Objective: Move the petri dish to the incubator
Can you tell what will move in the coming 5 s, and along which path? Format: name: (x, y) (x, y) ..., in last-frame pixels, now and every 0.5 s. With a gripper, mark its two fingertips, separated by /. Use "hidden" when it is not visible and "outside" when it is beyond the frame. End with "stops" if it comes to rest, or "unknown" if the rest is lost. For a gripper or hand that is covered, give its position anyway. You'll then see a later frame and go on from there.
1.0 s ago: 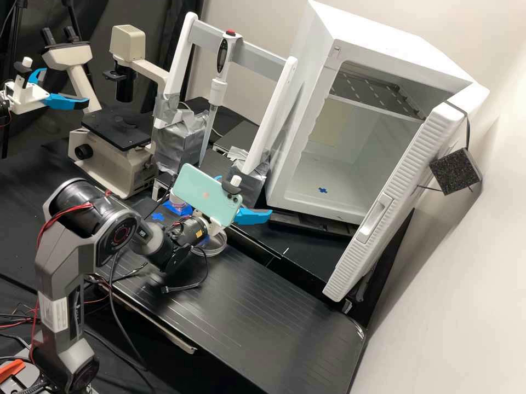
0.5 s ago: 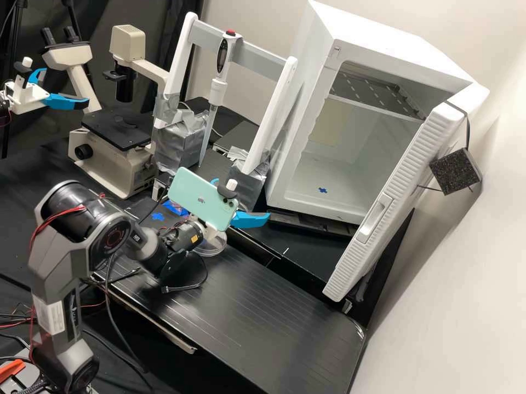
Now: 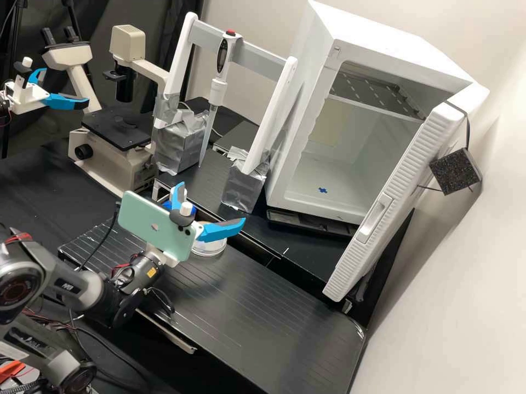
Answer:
clear petri dish: (208, 240) (208, 240) (208, 240) (208, 240) (208, 240) (209, 239) (209, 239) (211, 239) (213, 239) (227, 240) (269, 231)
robot's right gripper: (242, 223)/(183, 187) (242, 234)/(182, 199) (242, 246)/(183, 212) (234, 246)/(174, 216) (239, 252)/(181, 220) (242, 253)/(185, 220) (240, 248)/(195, 221) (240, 248)/(195, 221) (239, 248)/(195, 221) (248, 255)/(206, 223) (295, 249)/(257, 210)

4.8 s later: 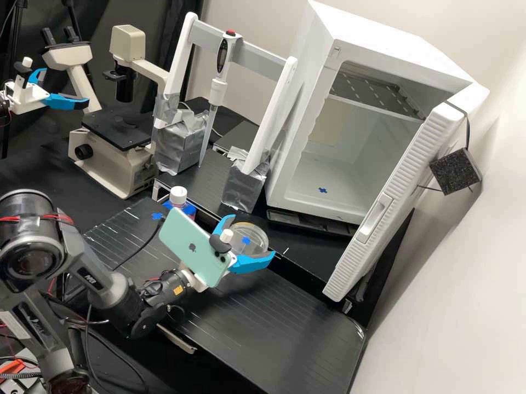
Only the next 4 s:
clear petri dish: (247, 240) (301, 217) (332, 200) (329, 189) (326, 190) stops
robot's right gripper: (270, 257)/(231, 220) (327, 230)/(289, 192) (359, 214)/(322, 179) (355, 195)/(317, 167) (353, 202)/(317, 175) (354, 206)/(307, 173) (345, 207)/(298, 175) (354, 225)/(306, 188) (344, 241)/(293, 198)

